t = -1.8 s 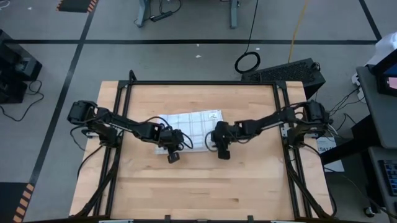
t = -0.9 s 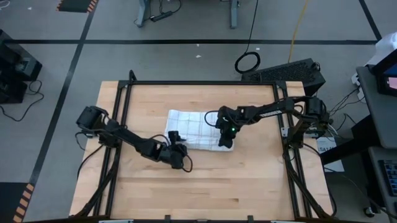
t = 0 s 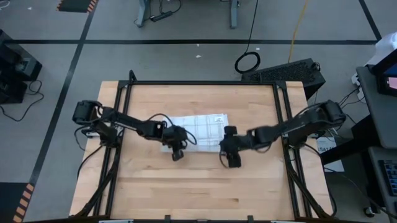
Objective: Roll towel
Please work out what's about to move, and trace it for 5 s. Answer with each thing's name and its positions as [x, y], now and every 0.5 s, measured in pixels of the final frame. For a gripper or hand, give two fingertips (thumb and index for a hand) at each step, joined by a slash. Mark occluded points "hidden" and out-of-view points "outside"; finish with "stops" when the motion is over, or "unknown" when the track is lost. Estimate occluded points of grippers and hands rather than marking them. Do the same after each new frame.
white checked towel: [195, 133] [193, 131] [194, 139] [203, 135] [205, 135] [203, 138] [200, 140] [200, 140] [200, 136] stops
robot's left gripper: [185, 147]/[185, 148] [183, 145]/[183, 147] [180, 139]/[182, 146] [188, 143]/[188, 153] [187, 139]/[187, 148] [185, 148]/[185, 149] [181, 149]/[181, 150] [182, 148]/[182, 151] [185, 143]/[184, 154] [190, 142]/[190, 154] [191, 143]/[191, 144]
robot's right gripper: [220, 153]/[219, 144] [216, 147]/[216, 137] [218, 151]/[218, 150] [223, 149]/[223, 148] [225, 151]/[225, 151] [227, 149]/[227, 143] [221, 157]/[220, 147] [221, 154]/[221, 152] [222, 148]/[222, 147] [223, 151]/[223, 150] [226, 143]/[226, 137]

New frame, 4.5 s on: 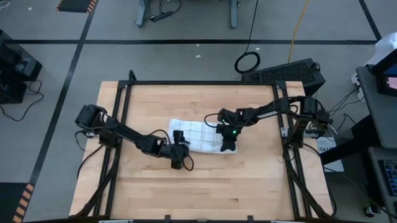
white checked towel: [203, 137] [200, 136] [198, 136] [195, 135] [194, 136] [199, 137] [203, 137] [204, 138] [202, 138] [199, 136] [198, 133]
robot's left gripper: [190, 142]/[190, 154] [191, 143]/[191, 144] [185, 143]/[185, 144] [185, 143]/[185, 145] [182, 133]/[183, 143] [186, 137]/[188, 150] [187, 138]/[186, 148] [186, 143]/[186, 144] [185, 143]/[185, 144] [182, 142]/[182, 143] [182, 136]/[182, 142]
robot's right gripper: [223, 151]/[223, 150] [226, 143]/[226, 137] [219, 155]/[217, 145] [216, 145]/[215, 138] [216, 145]/[216, 143] [218, 142]/[218, 141] [221, 150]/[222, 149] [221, 149]/[221, 144] [221, 156]/[220, 147] [220, 145]/[220, 140] [223, 140]/[223, 140]

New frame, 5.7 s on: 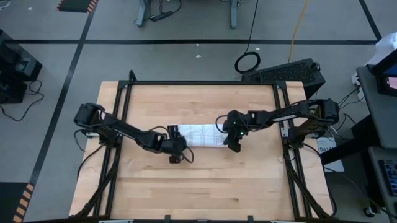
white checked towel: [202, 136] [202, 138] [200, 142] [200, 143] [203, 145] [205, 149] [205, 150] [202, 149] [198, 149] [197, 147] [197, 146]
robot's left gripper: [184, 137]/[185, 146] [185, 146]/[185, 148] [181, 148]/[181, 149] [180, 145]/[180, 151] [184, 135]/[184, 147] [188, 148]/[187, 155] [188, 153]/[188, 154] [186, 152]/[186, 153] [183, 151]/[183, 152] [183, 151]/[183, 153] [186, 139]/[187, 149]
robot's right gripper: [224, 143]/[224, 143] [226, 152]/[224, 147] [226, 152]/[224, 140] [226, 150]/[226, 149] [227, 154]/[227, 153] [228, 156]/[227, 155] [233, 155]/[231, 149] [228, 153]/[227, 145] [223, 160]/[222, 154] [214, 145]/[214, 145] [215, 142]/[215, 142]

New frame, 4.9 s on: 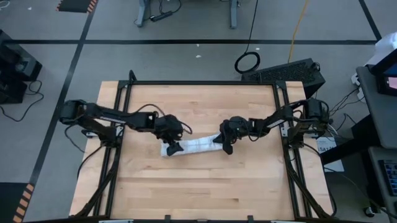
white checked towel: [197, 146] [197, 146] [197, 147] [197, 151] [198, 155] stops
robot's left gripper: [181, 142]/[182, 151] [192, 146]/[192, 150] [185, 149]/[185, 149] [177, 150]/[177, 150] [176, 152]/[176, 152] [177, 131]/[177, 131] [172, 130]/[172, 130] [169, 131]/[169, 131] [166, 133]/[166, 133] [161, 131]/[161, 131] [154, 130]/[154, 130]
robot's right gripper: [215, 142]/[215, 142] [215, 144]/[215, 144] [216, 147]/[216, 147] [216, 150]/[216, 150] [215, 151]/[215, 151] [227, 132]/[227, 132] [240, 130]/[240, 130] [240, 133]/[240, 133] [243, 135]/[243, 135] [248, 135]/[248, 135] [249, 134]/[249, 134]

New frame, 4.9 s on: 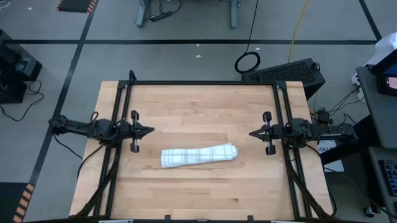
human hand: outside outside outside outside outside outside outside outside outside [388, 221]/[383, 213] [396, 208]/[388, 203]

